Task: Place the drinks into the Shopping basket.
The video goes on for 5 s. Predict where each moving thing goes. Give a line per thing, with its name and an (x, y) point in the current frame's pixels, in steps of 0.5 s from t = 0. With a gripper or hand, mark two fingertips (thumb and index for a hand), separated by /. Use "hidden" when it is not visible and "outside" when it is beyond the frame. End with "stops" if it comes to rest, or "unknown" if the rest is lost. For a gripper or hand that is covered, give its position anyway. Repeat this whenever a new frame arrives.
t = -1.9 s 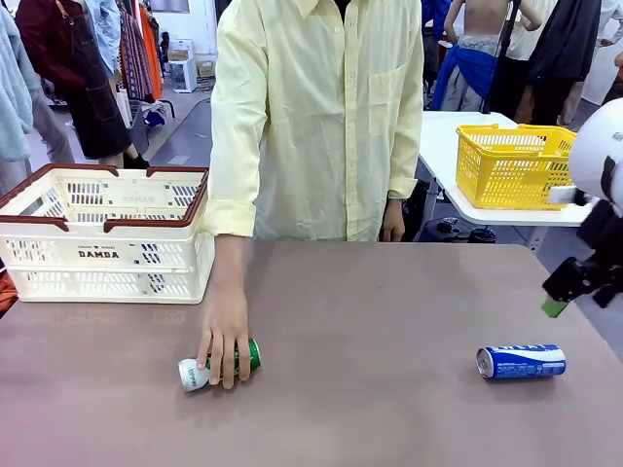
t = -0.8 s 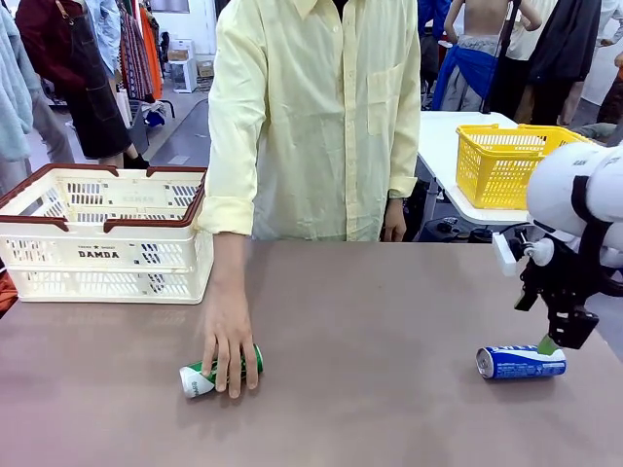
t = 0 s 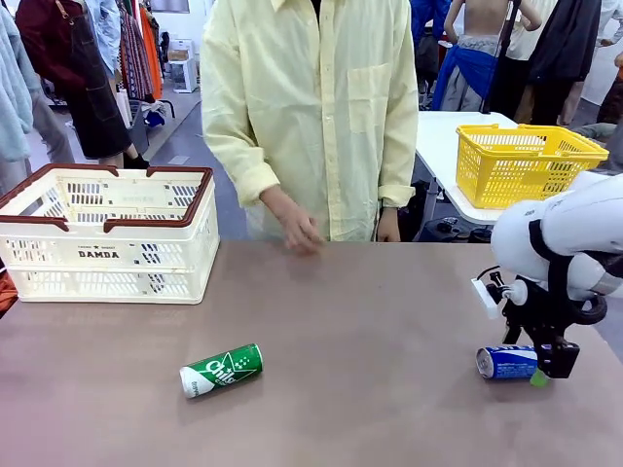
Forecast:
blue Pocari Sweat can: (521, 362) (521, 362) (521, 362) (543, 359) (530, 348) (464, 326) (398, 303) (344, 292) (315, 300) (312, 322) (311, 336)
green Chilsung Cider can: hidden hidden hidden hidden hidden hidden hidden hidden (542, 101) (446, 122) (362, 154)
hand on the left: (317, 230)/(322, 244) (235, 240)/(232, 255) (229, 239)/(224, 255) (231, 239)/(227, 255) (240, 239)/(236, 255) (258, 240)/(254, 256) (276, 240)/(272, 257) (286, 240)/(282, 258) (284, 240)/(279, 257) (289, 236)/(285, 252) (316, 212)/(318, 227)
hand on the right: (381, 245)/(389, 255) (357, 248)/(366, 260) (356, 249)/(364, 261) (375, 242)/(384, 248) (386, 238)/(396, 240) outside outside outside (541, 92)/(553, 77) (436, 103)/(440, 116) (362, 132)/(346, 148)
robot's right gripper: (509, 345)/(533, 383) (502, 350)/(526, 387) (505, 359)/(519, 382) (516, 361)/(528, 383) (547, 343)/(553, 363) (548, 336)/(556, 357) (454, 320)/(452, 336) (316, 294)/(294, 294) (319, 304)/(295, 304) (317, 327)/(293, 322) (318, 345)/(294, 341)

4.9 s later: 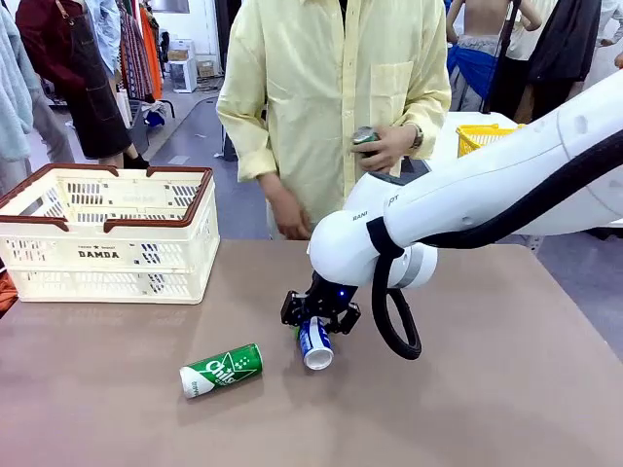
blue Pocari Sweat can: (312, 336) (306, 340) (301, 339) stops
green Chilsung Cider can: (368, 155) (341, 152) (334, 152) (330, 152) (331, 157) (349, 180) (392, 227) (433, 275) (446, 297) (440, 302) (438, 304)
hand on the left: (311, 224)/(311, 238) (336, 162)/(349, 182) (332, 162)/(345, 184) (328, 161)/(339, 184) (328, 165)/(336, 188) (330, 177)/(336, 197) (334, 193)/(335, 209) (334, 195)/(335, 210) (334, 197)/(335, 211) stops
hand on the right: (368, 132)/(351, 149) (341, 129)/(324, 145) (335, 130)/(318, 146) (335, 136)/(317, 157) (337, 146)/(322, 172) (353, 172)/(348, 197) (388, 216)/(401, 239) (424, 271)/(441, 275) (435, 296)/(461, 293) (429, 301)/(467, 298) (419, 287)/(455, 291)
robot's left gripper: outside outside outside outside outside outside outside (70, 173)/(53, 222) (265, 279)/(211, 287) (273, 295)/(221, 296) (304, 314)/(256, 314)
robot's right gripper: (318, 343)/(294, 338) (319, 342)/(288, 336) (326, 336)/(284, 328) (325, 318)/(284, 306) (453, 263)/(438, 227) (596, 248)/outside (602, 257)/outside stops

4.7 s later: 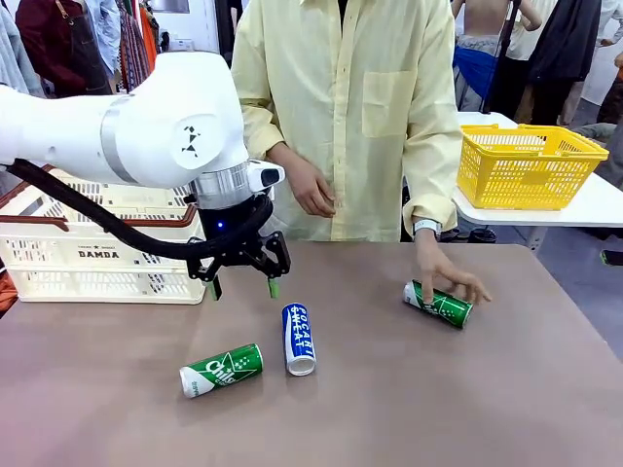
blue Pocari Sweat can: (299, 339) (299, 339) (299, 339) (299, 339) (299, 333) (323, 265) (198, 179) (53, 150) (40, 159) (49, 166) (69, 180)
hand on the left: (334, 199)/(335, 212) (330, 200)/(330, 215) (325, 201)/(324, 217) (253, 233)/(247, 251) (239, 237)/(234, 253) (241, 238)/(237, 254) (234, 238)/(229, 254) (236, 239)/(231, 255) (278, 240)/(274, 257) (294, 240)/(290, 257) (293, 240)/(289, 257)
hand on the right: (427, 303)/(469, 300) (414, 276)/(445, 285) (400, 250)/(422, 270) (371, 247)/(381, 260) (347, 247)/(356, 260) (356, 247)/(365, 260) (357, 251)/(365, 264) (365, 250)/(373, 263) (395, 248)/(402, 263) (414, 251)/(421, 265) (413, 253)/(420, 266)
robot's left gripper: (276, 294)/(223, 296) (312, 330)/(265, 328) (313, 336)/(270, 332) (313, 338)/(278, 336) (310, 337)/(285, 336) (340, 267)/(311, 272) (225, 185)/(192, 186) (77, 155)/(46, 157) (66, 162)/(34, 167) (82, 178)/(54, 180) (96, 185)/(72, 183)

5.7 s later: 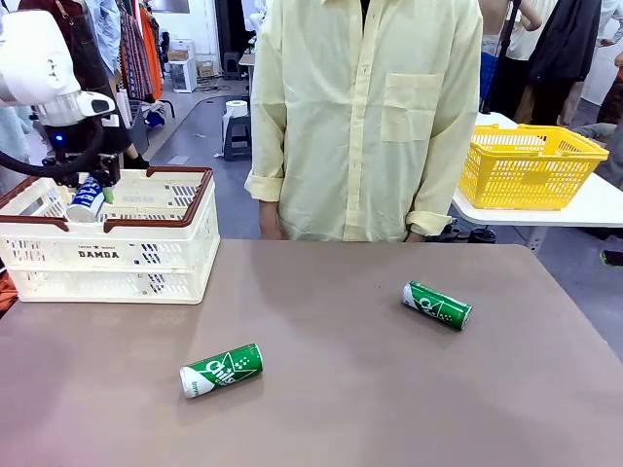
blue Pocari Sweat can: (90, 197) (98, 213) (119, 269) stops
robot's left gripper: (108, 201)/(84, 201) (114, 222)/(90, 222) (121, 217)/(82, 217) (121, 190)/(82, 196) (59, 94)/(41, 139) outside outside/(9, 230) outside/(6, 230) outside/(10, 231) (156, 270)/(124, 302) (245, 343)/(197, 345)

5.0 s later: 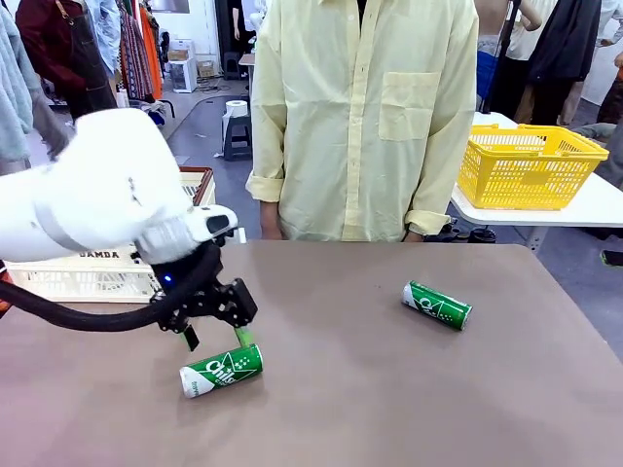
green Chilsung Cider can: (221, 371) (221, 371) (221, 371) (221, 371) (221, 371) (221, 371) (216, 365) (207, 356) (126, 261) (97, 229) (81, 195)
robot's left gripper: (245, 343)/(197, 345) (241, 342)/(192, 345) (228, 361)/(188, 345) (211, 364)/(207, 324) (227, 371)/(221, 333) (231, 389)/(222, 352) (234, 383)/(227, 357) (221, 371)/(214, 350) (153, 268)/(130, 260) (136, 241)/(109, 239) (116, 192)/(85, 195)

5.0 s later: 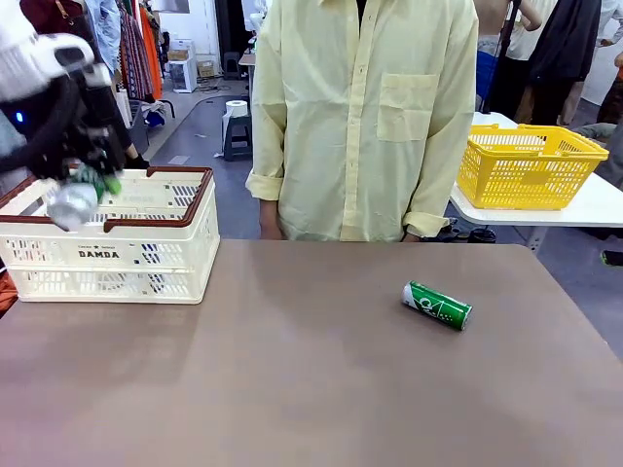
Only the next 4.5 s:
blue Pocari Sweat can: (119, 269) (119, 269) (119, 269) (119, 269) (121, 269) (141, 268) (166, 267) stops
green Chilsung Cider can: (81, 195) (46, 151) (46, 176) (57, 208) (76, 241) (88, 269) (84, 269) stops
robot's left gripper: (116, 192)/(85, 195) (74, 139)/(50, 140) (66, 180)/(42, 183) (82, 214)/(59, 217) (87, 225)/(63, 228) (92, 213)/(52, 217) (103, 177)/(59, 186) (76, 153)/(32, 186) (4, 199)/(6, 251) (4, 195)/(7, 247)

